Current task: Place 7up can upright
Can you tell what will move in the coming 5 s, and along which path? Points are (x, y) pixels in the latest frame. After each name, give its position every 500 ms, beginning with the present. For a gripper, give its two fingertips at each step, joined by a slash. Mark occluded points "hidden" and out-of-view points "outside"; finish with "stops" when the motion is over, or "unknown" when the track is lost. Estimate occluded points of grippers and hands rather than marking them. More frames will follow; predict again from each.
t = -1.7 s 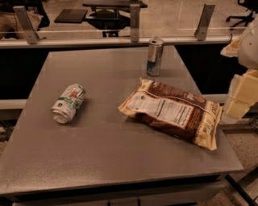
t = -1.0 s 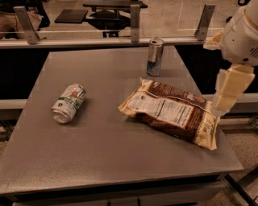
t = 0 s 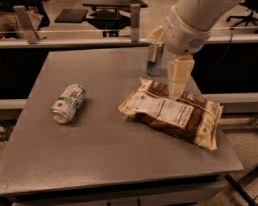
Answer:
white and green 7up can: (69, 103) (69, 103) (69, 103) (69, 103) (69, 103) (69, 103) (69, 103) (69, 104) (69, 100) (67, 92) (69, 85)
robot gripper: (147, 41)/(174, 99) (120, 47)/(154, 99) (95, 54)/(136, 101) (74, 63)/(119, 105) (55, 73)/(106, 108) (48, 81)/(102, 109) (49, 88)/(99, 109) (56, 96)/(91, 107) (60, 95)/(83, 103) (58, 85)/(81, 94) (59, 78)/(84, 88)

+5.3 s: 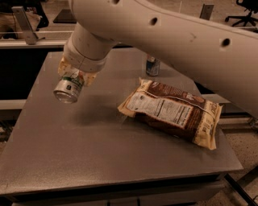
white and green 7up can: (71, 83) (73, 81) (75, 78) (76, 75) (81, 70) (81, 67) (77, 65) (74, 64) (73, 69) (71, 75) (69, 76)
robot gripper: (60, 76)/(87, 86) (62, 73)/(88, 83) (64, 71)/(90, 81) (64, 69)/(91, 77) (69, 67)/(94, 69) (69, 66)/(93, 63) (65, 64)/(89, 60) (62, 63)/(86, 59) (61, 68)/(85, 62) (59, 73)/(83, 67) (56, 76)/(81, 70)

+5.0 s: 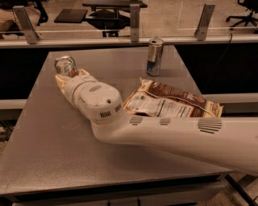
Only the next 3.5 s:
white and green 7up can: (69, 76) (67, 73) (67, 73) (66, 71) (63, 70) (61, 70) (60, 70) (62, 72)
robot gripper: (56, 76)/(81, 70) (54, 74)/(78, 67) (54, 73)/(78, 66) (52, 73)/(75, 65) (50, 72)/(73, 64) (48, 72)/(72, 65) (46, 72)/(71, 66) (48, 73)/(73, 68)

